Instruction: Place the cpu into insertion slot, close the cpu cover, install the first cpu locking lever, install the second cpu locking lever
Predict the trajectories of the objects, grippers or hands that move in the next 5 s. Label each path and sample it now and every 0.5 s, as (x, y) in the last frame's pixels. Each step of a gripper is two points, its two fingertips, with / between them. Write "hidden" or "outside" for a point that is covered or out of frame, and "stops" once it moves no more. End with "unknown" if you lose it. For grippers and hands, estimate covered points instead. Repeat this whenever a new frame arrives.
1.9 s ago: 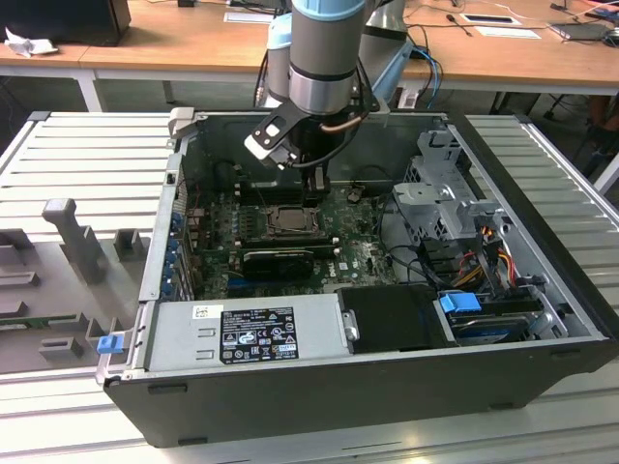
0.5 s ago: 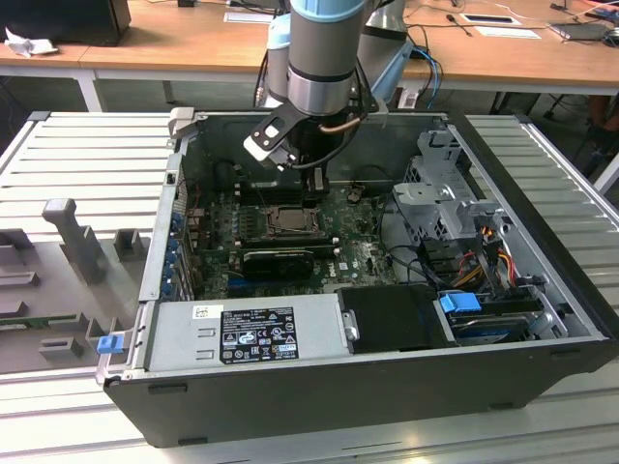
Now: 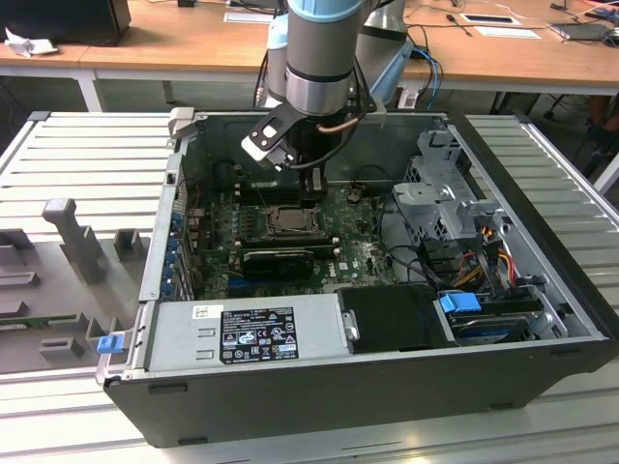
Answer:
gripper: (306, 208)/(306, 208) (304, 208)/(303, 208) (299, 209)/(299, 209) (295, 213)/(295, 213) (292, 216)/(291, 216) (289, 217)/(288, 217) (284, 218)/(284, 218) stops

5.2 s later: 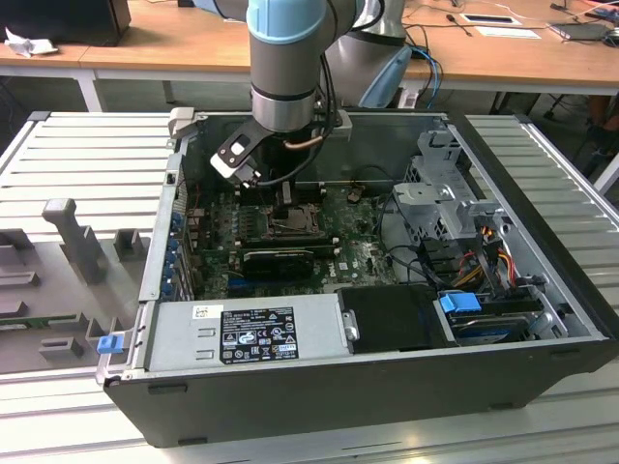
gripper: (281, 219)/(281, 218) (284, 218)/(284, 217) (288, 218)/(288, 217) (290, 218)/(290, 217) (290, 217)/(290, 217) (291, 217)/(290, 216) (291, 216)/(291, 216) (291, 213)/(291, 213) stops

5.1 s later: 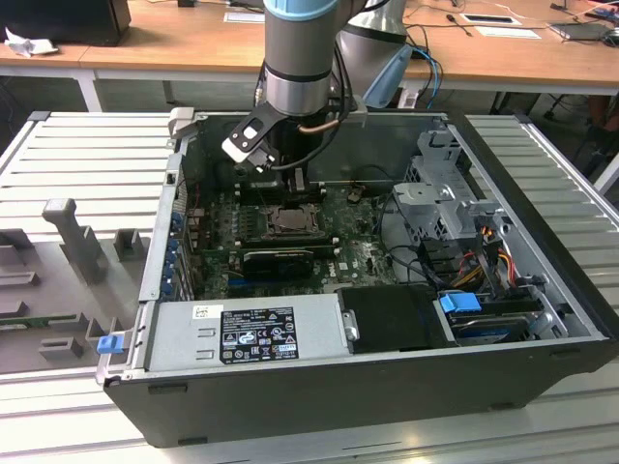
gripper: (291, 208)/(291, 208) (291, 206)/(291, 206) (292, 202)/(292, 201) (292, 196)/(292, 196) (292, 191)/(292, 191) (293, 186)/(293, 185) stops

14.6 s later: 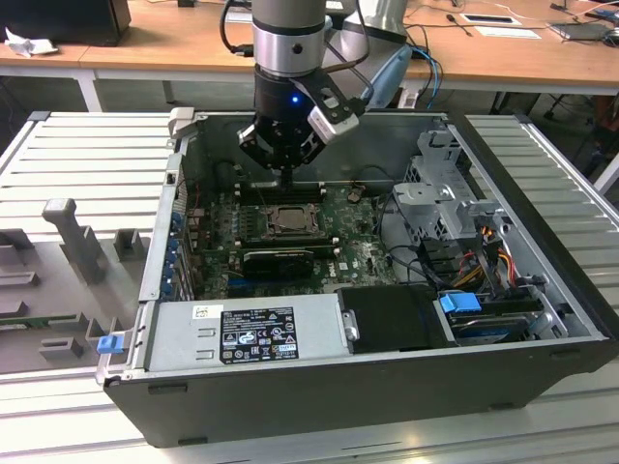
gripper: (286, 188)/(286, 188) (284, 186)/(283, 186) (276, 188)/(276, 188) (276, 190)/(276, 190) (273, 190)/(272, 190) (269, 190)/(269, 191) (266, 191)/(266, 191) (264, 191)/(263, 191) (260, 191)/(260, 191) (259, 192)/(259, 192) (253, 193)/(252, 193)

